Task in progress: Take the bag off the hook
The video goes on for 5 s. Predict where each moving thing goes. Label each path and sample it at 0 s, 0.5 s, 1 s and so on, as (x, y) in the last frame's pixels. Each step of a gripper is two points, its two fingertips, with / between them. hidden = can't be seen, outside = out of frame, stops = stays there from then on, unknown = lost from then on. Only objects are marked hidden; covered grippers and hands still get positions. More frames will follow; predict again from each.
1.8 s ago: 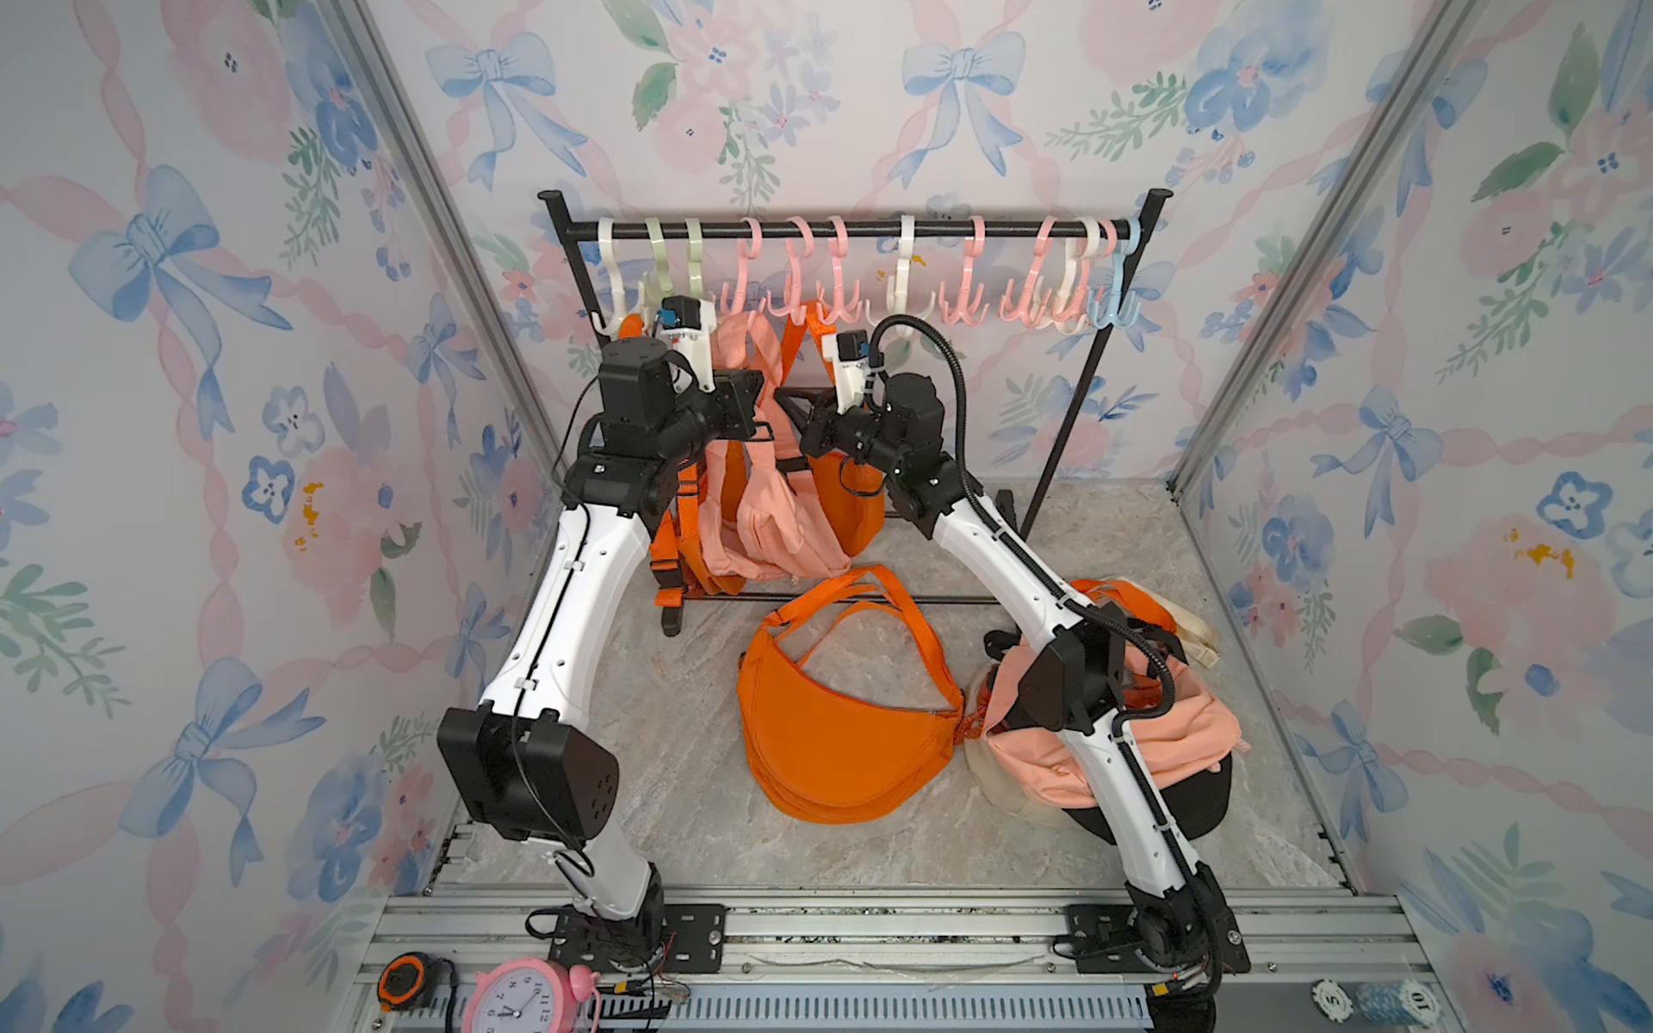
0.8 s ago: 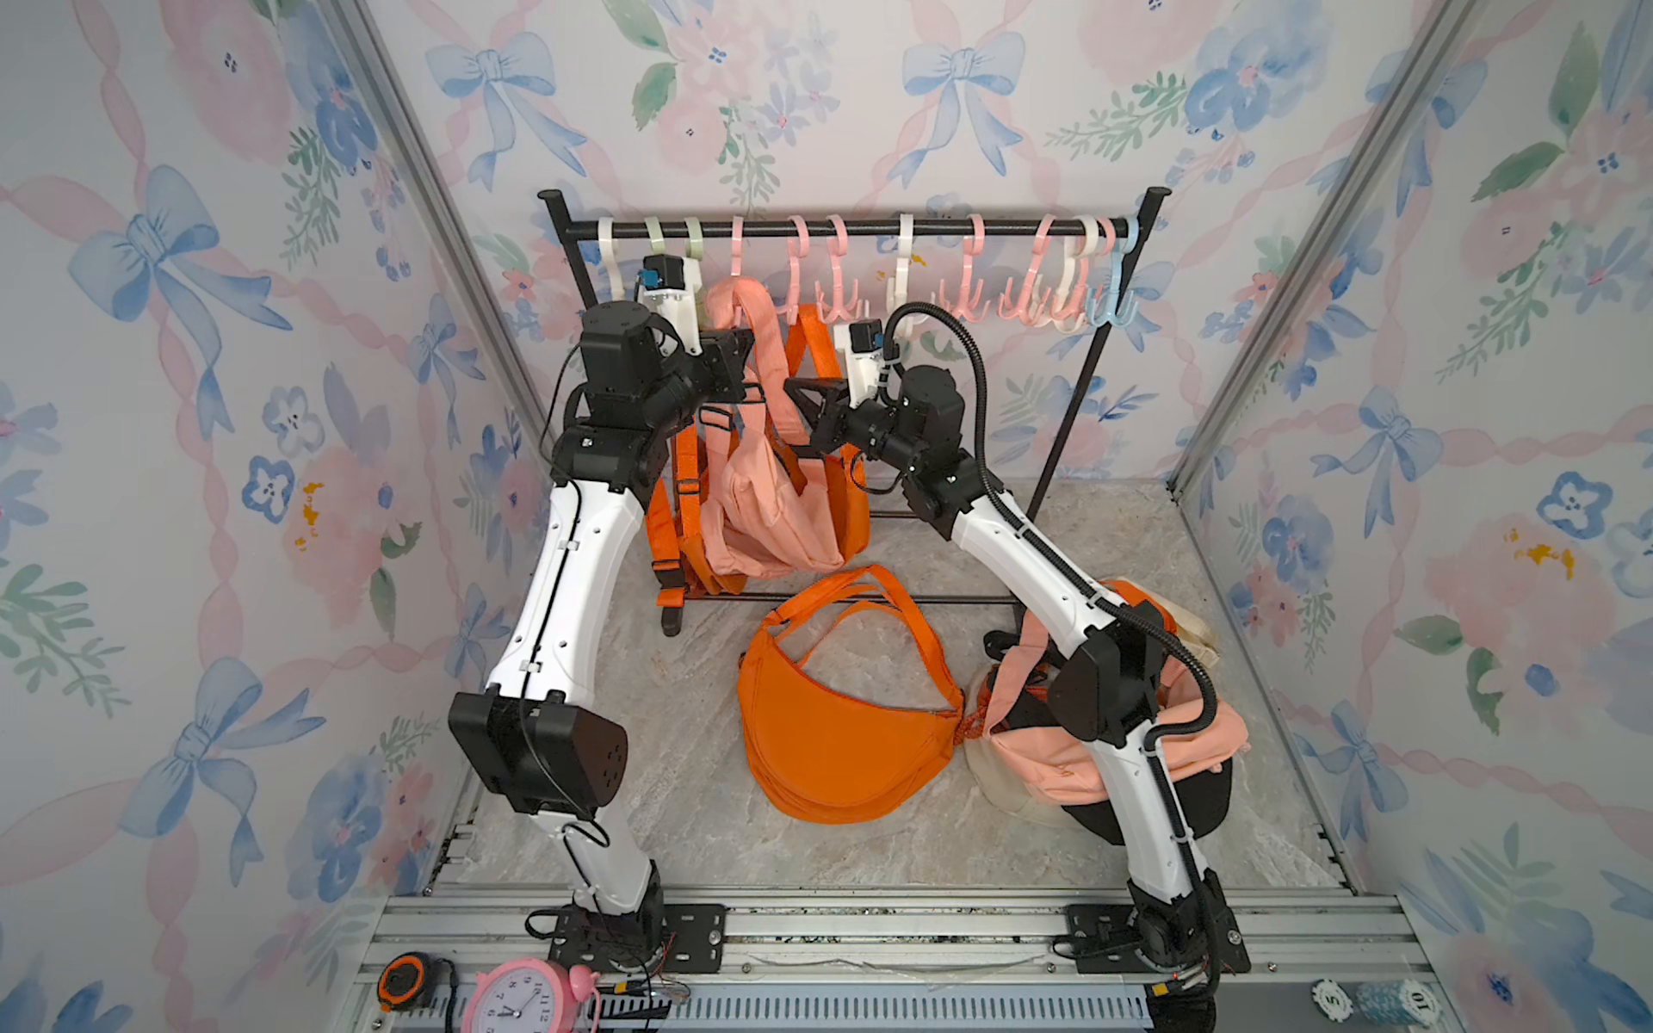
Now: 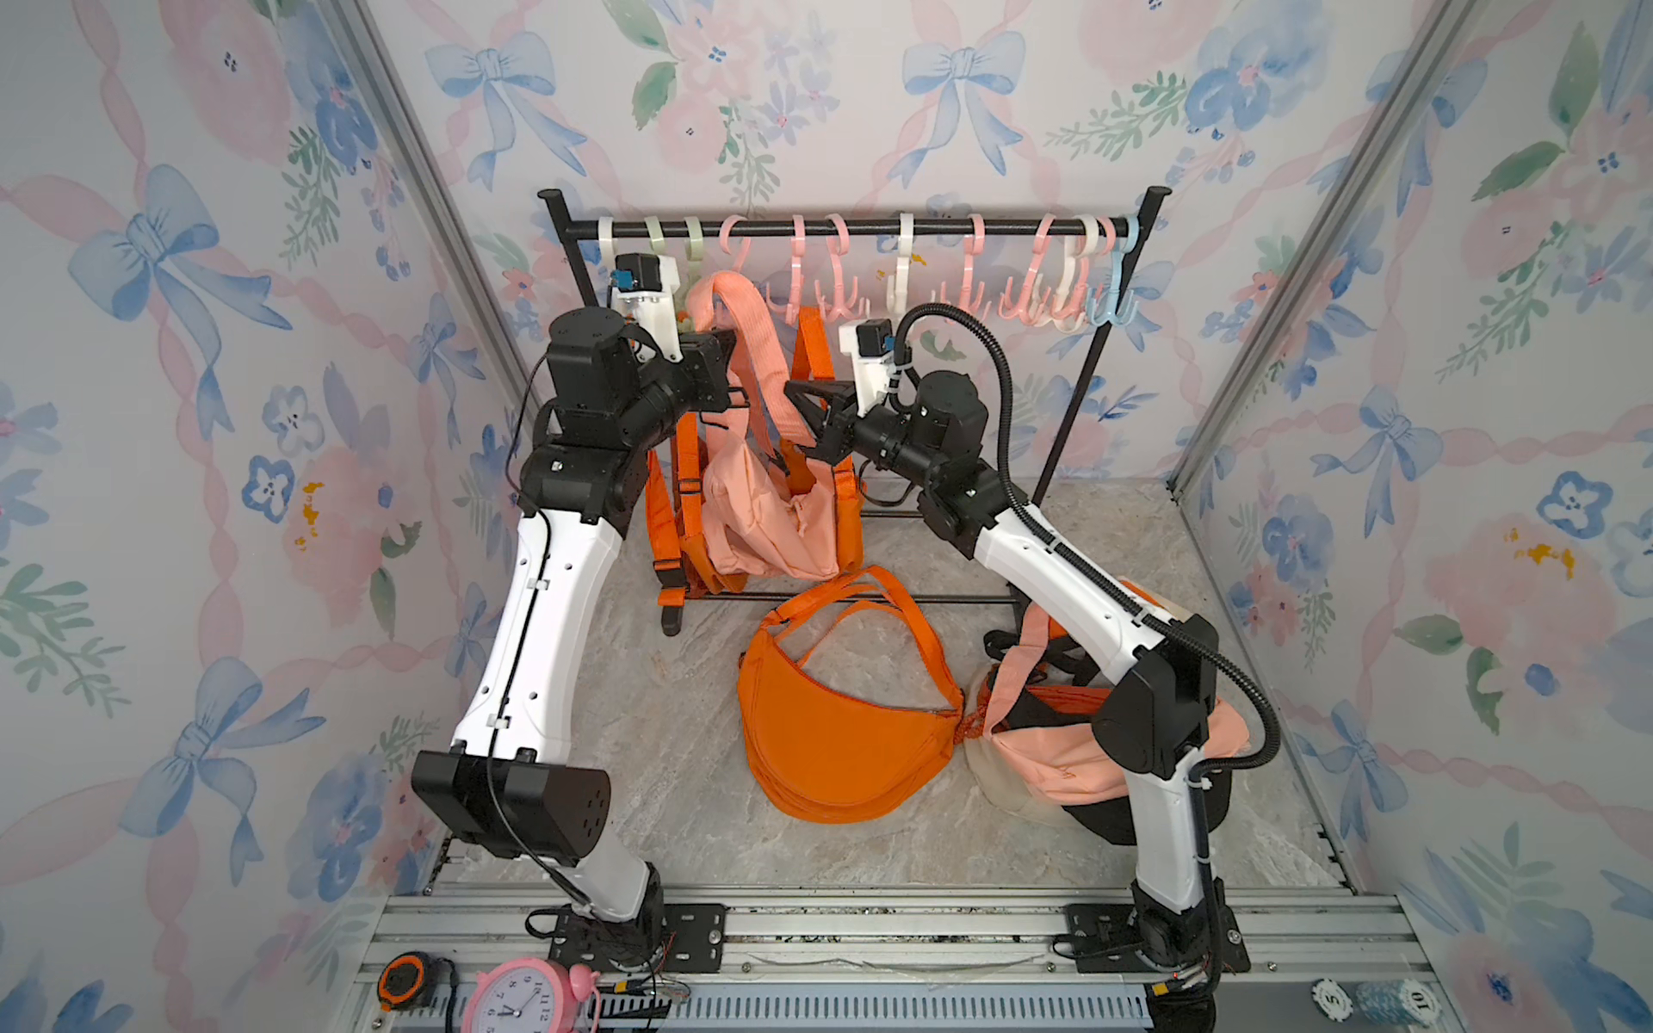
pink sling bag: (762, 465) (743, 508) (743, 557) (792, 604) (823, 677) (842, 723) (851, 733) (857, 729) (861, 717) (863, 702) (863, 700)
robot's left gripper: (731, 336)/(733, 336) (690, 367)/(691, 367) (673, 426)/(675, 426) (736, 471)/(738, 471) (786, 538)/(788, 539) (779, 597)/(780, 597) (781, 612)/(782, 612) (791, 611)/(793, 611) (798, 615)/(799, 615) (793, 626)/(794, 626) (780, 631)/(809, 629)
robot's right gripper: (784, 390)/(784, 390) (773, 417)/(773, 417) (791, 456)/(791, 456) (842, 515)/(842, 515) (914, 601)/(914, 601) (925, 653)/(925, 653) (932, 629)/(932, 628) (919, 603)/(919, 603) (919, 589)/(919, 589) (916, 593)/(916, 593) (918, 592)/(932, 587)

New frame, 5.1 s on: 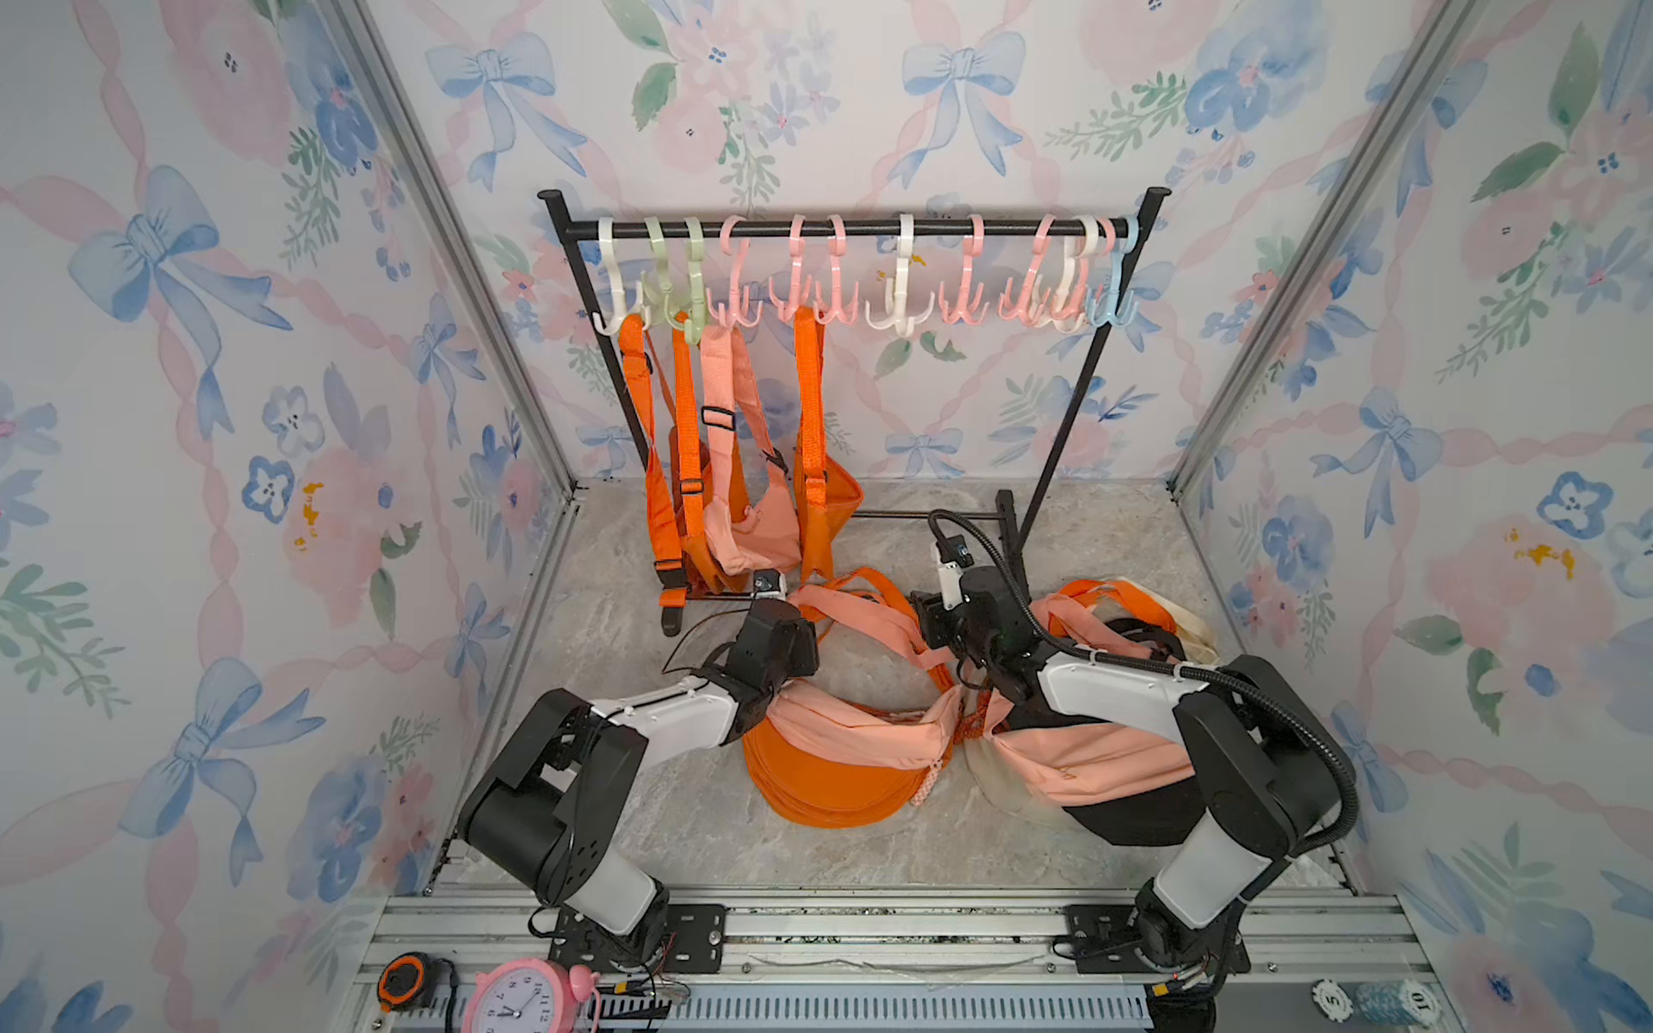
orange sling bag: (819, 475) (819, 475) (819, 475) (819, 475) (819, 475) (819, 477) (806, 493) (795, 504) stops
robot's left gripper: (777, 632)/(813, 630) (763, 613)/(810, 610) (757, 553)/(809, 551) (768, 447)/(822, 446) (790, 404)/(832, 403) (810, 406)/(811, 406) (787, 389)/(788, 389) (761, 386)/(761, 386) (757, 393)/(757, 393) (757, 396)/(758, 396) (761, 384)/(762, 383)
robot's right gripper: (913, 593)/(941, 583) (917, 574)/(972, 558) (930, 580)/(990, 561) (933, 586)/(992, 564) (936, 589)/(996, 566) (930, 578)/(987, 556) (880, 479)/(934, 453) (825, 420)/(876, 393) (803, 370)/(834, 352) (820, 374)/(820, 374) (816, 369)/(816, 369)

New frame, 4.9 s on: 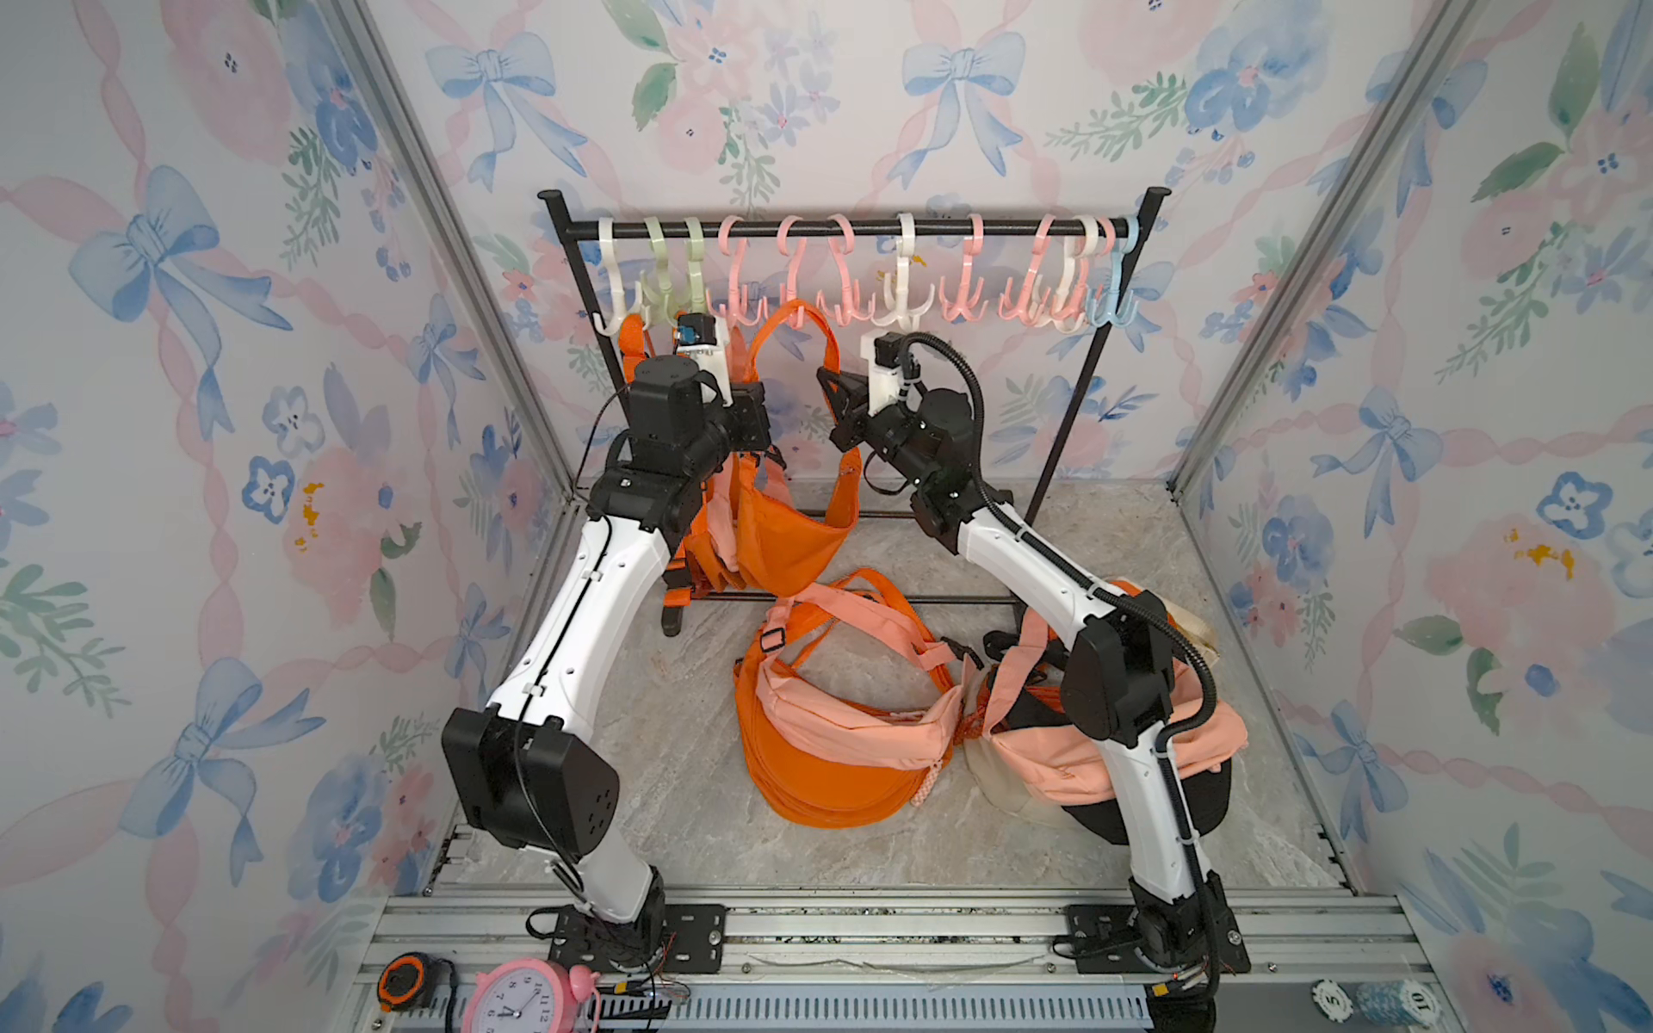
orange sling bag: (793, 501) (791, 494) (793, 500) (802, 519) (833, 583) (864, 646) (887, 701) (882, 718) stops
robot's left gripper: (761, 388)/(761, 388) (762, 368)/(762, 368) (748, 379)/(749, 379) (786, 420)/(787, 420) (816, 487)/(817, 488) (802, 547)/(803, 547) (814, 608)/(814, 608) (821, 585)/(822, 585) (808, 581)/(809, 581) (824, 597)/(824, 598) (830, 607)/(833, 607)
robot's right gripper: (817, 371)/(817, 371) (819, 366)/(819, 365) (815, 379)/(815, 379) (861, 418)/(861, 417) (934, 512)/(934, 512) (996, 570)/(997, 570) (1001, 561)/(1001, 561) (989, 539)/(989, 539) (964, 539)/(964, 539) (969, 557)/(969, 556) (976, 564)/(982, 564)

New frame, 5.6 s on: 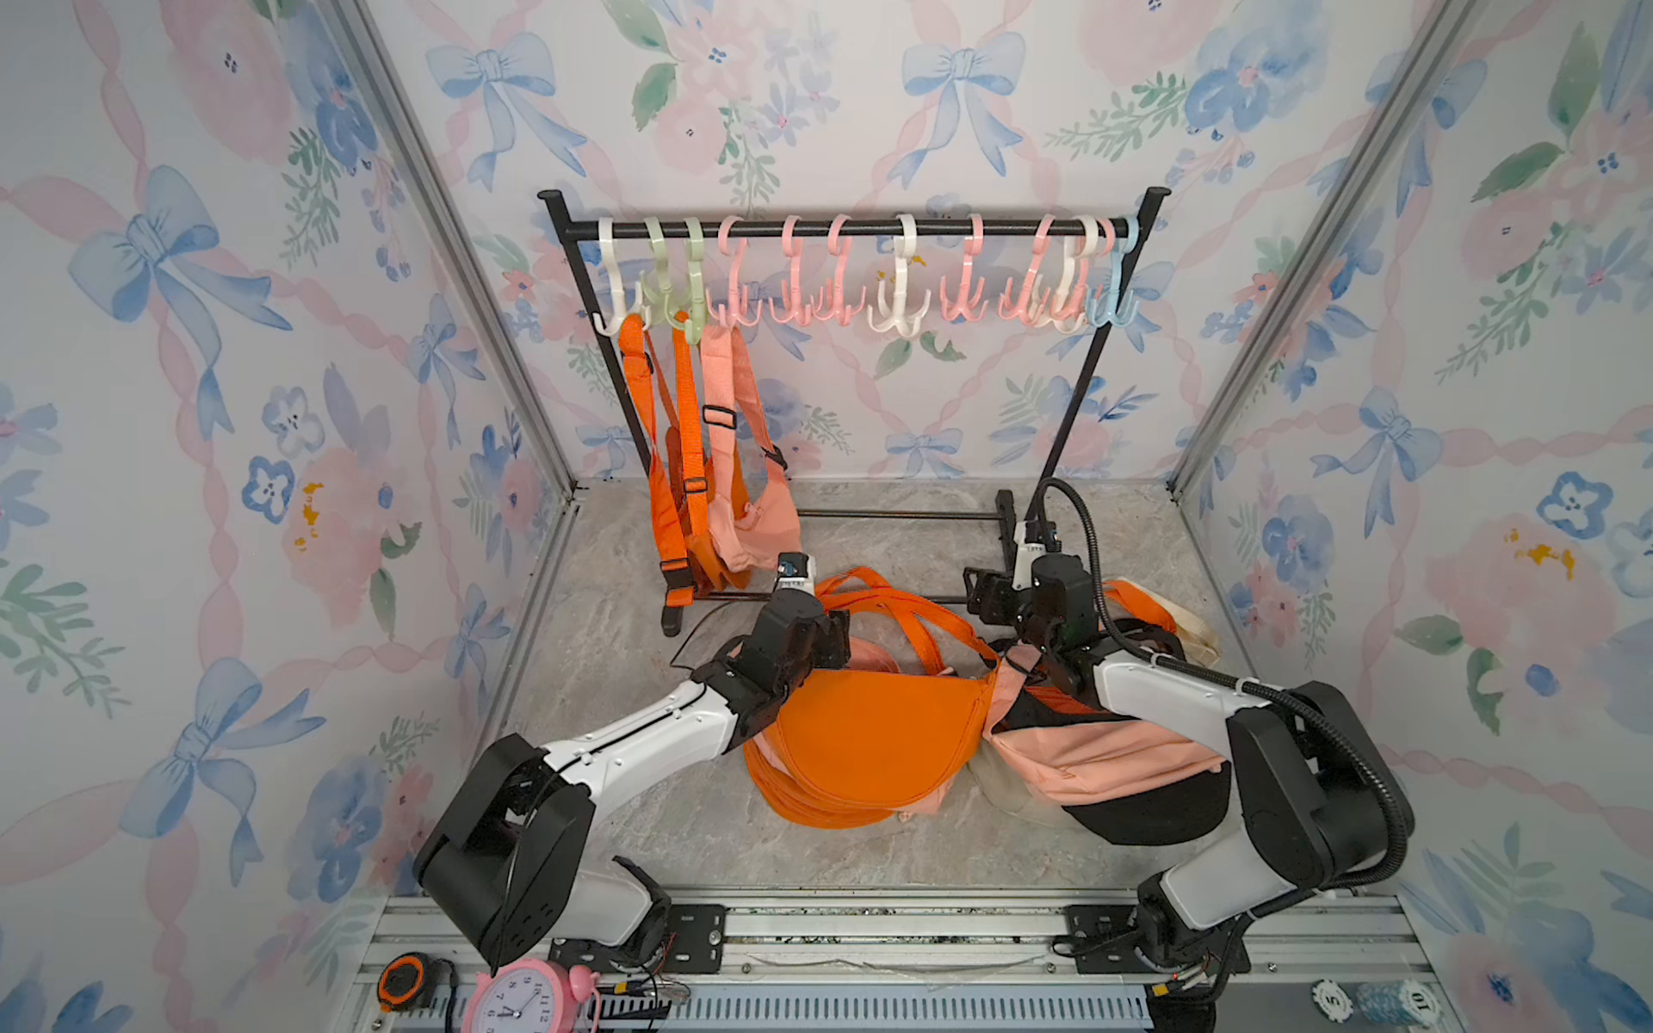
robot's left gripper: (809, 614)/(848, 615) (771, 588)/(813, 587) (711, 530)/(753, 524) (728, 489)/(754, 487) (733, 465)/(752, 463) (734, 462)/(735, 461) (733, 462)/(755, 460) (724, 458)/(764, 456) (730, 454)/(755, 453) (747, 459)/(748, 459) (758, 456)/(759, 456)
robot's right gripper: (967, 569)/(1006, 571) (975, 551)/(1020, 553) (954, 554)/(998, 548) (933, 559)/(973, 548) (916, 558)/(954, 547) (911, 537)/(948, 526) (908, 529)/(946, 519) (909, 529)/(946, 518) (909, 529)/(946, 519) (899, 516)/(936, 501) (841, 472)/(870, 446)

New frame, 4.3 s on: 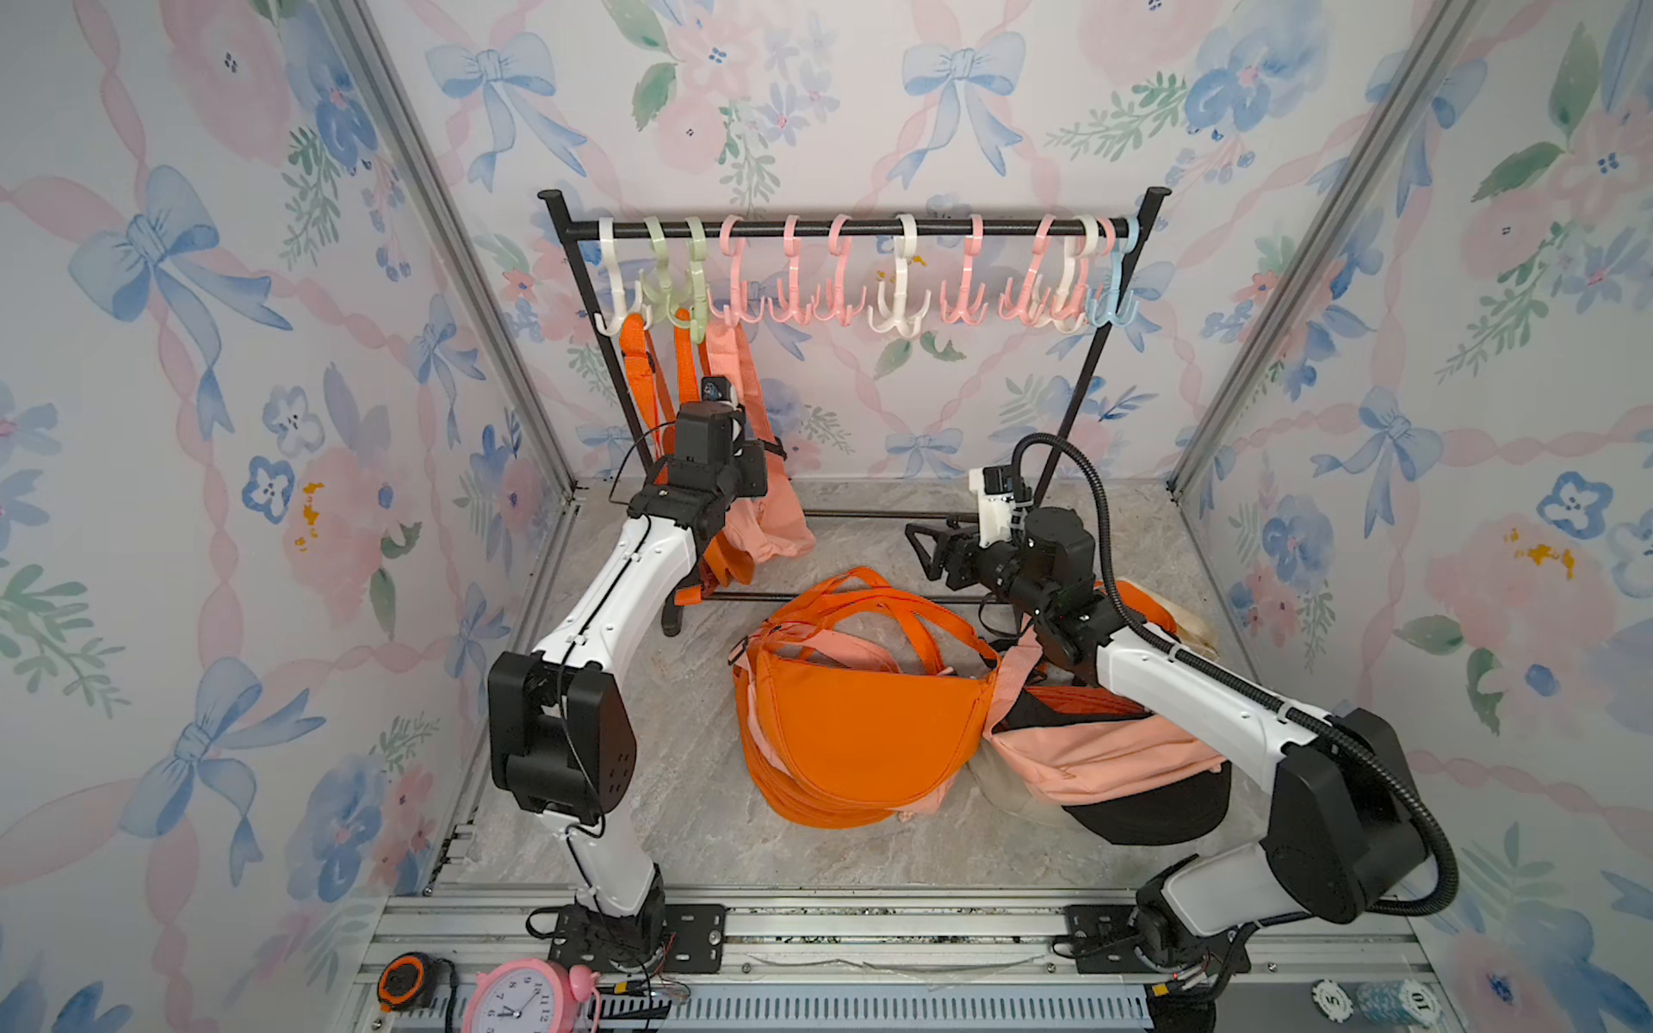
robot's left gripper: (744, 453)/(744, 453) (754, 456)/(755, 456) (761, 454)/(762, 454) (770, 465)/(770, 465) (764, 477)/(765, 477) (741, 458)/(742, 458) (733, 412)/(734, 412) (726, 369)/(726, 369) (713, 329)/(714, 329) (689, 319)/(690, 319) (682, 295)/(683, 294)
robot's right gripper: (909, 529)/(945, 518) (868, 495)/(902, 473) (814, 440)/(839, 412) (755, 446)/(775, 424) (766, 420)/(766, 420) (770, 414)/(770, 414) (772, 400)/(772, 400) (772, 372)/(772, 372) (779, 365)/(779, 365) (796, 376)/(796, 375) (802, 367)/(802, 367)

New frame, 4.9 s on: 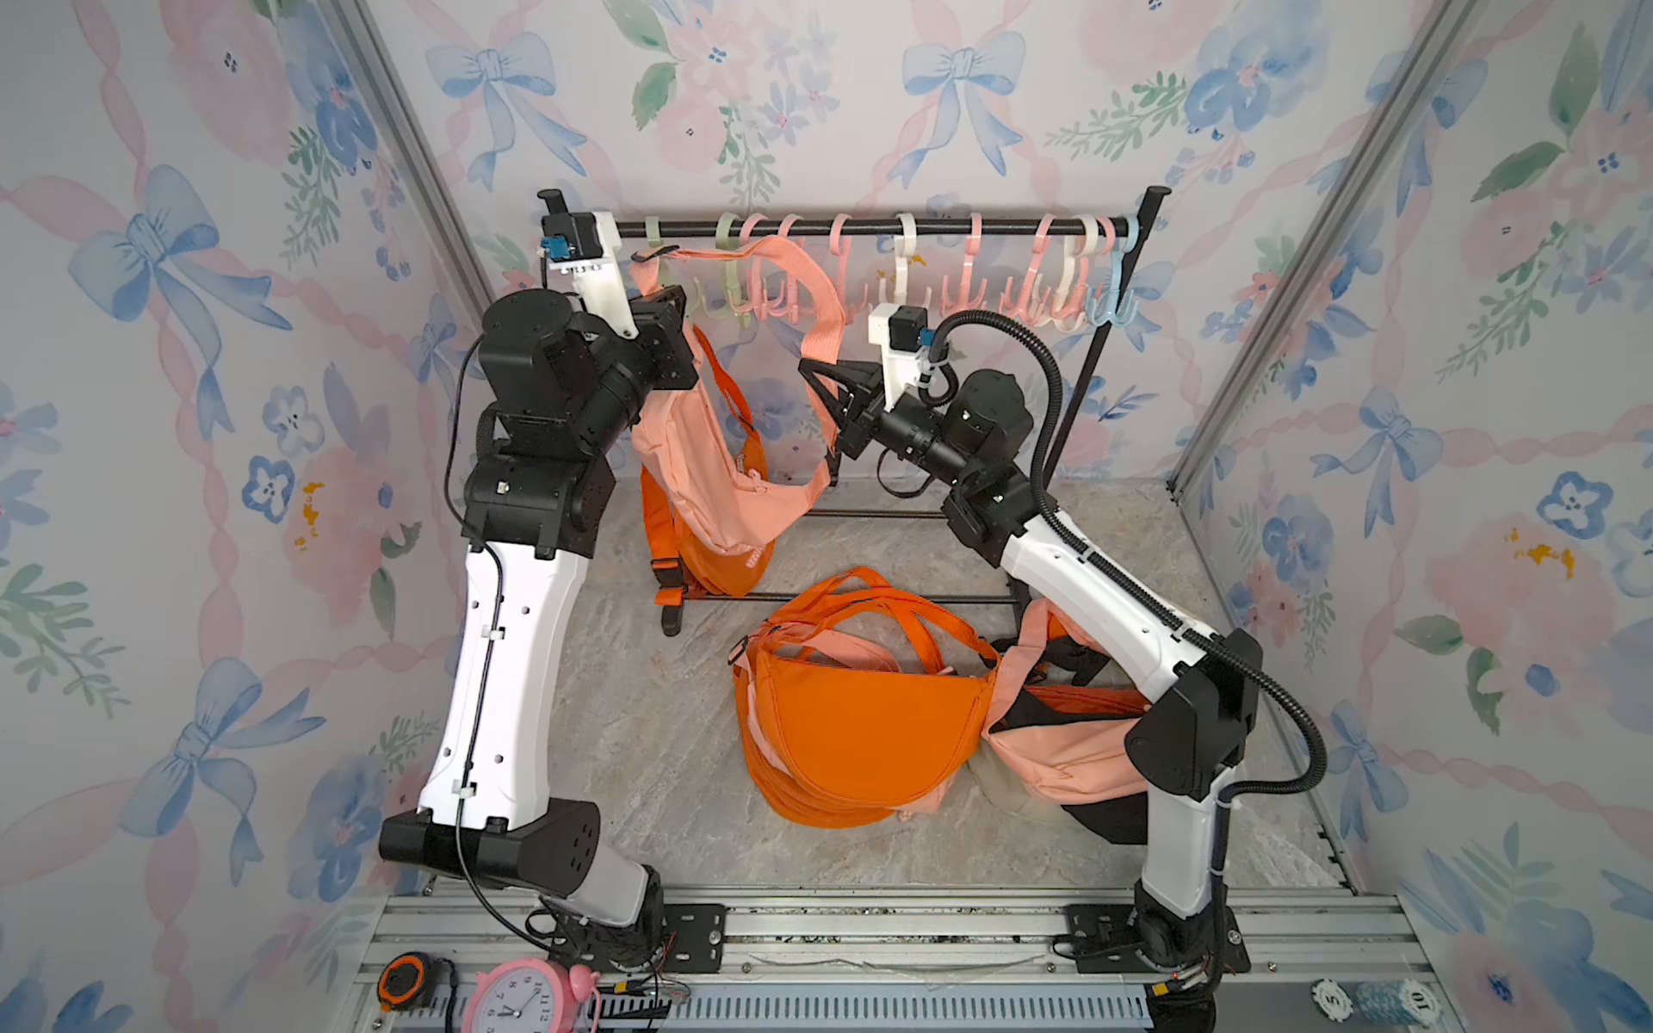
pink sling bag with black buckles: (731, 447) (771, 477) (811, 508) (847, 585) (869, 662) (880, 714) (877, 727) (876, 718) stops
robot's left gripper: (681, 294)/(682, 294) (688, 304)/(689, 304) (750, 367)/(751, 367) (748, 463)/(748, 464) (741, 545)/(741, 545) (774, 624)/(774, 624) (780, 659)/(781, 659) (789, 643)/(790, 643) (790, 632)/(816, 629) (791, 634)/(828, 630) (764, 572)/(807, 567)
robot's right gripper: (801, 368)/(801, 368) (833, 353)/(833, 353) (905, 417)/(905, 417) (998, 494)/(998, 494) (1045, 557)/(1045, 557) (1036, 586)/(1037, 586) (1002, 570)/(1002, 570) (978, 551)/(980, 550) (960, 556)/(984, 551) (948, 566)/(995, 556) (946, 532)/(994, 518)

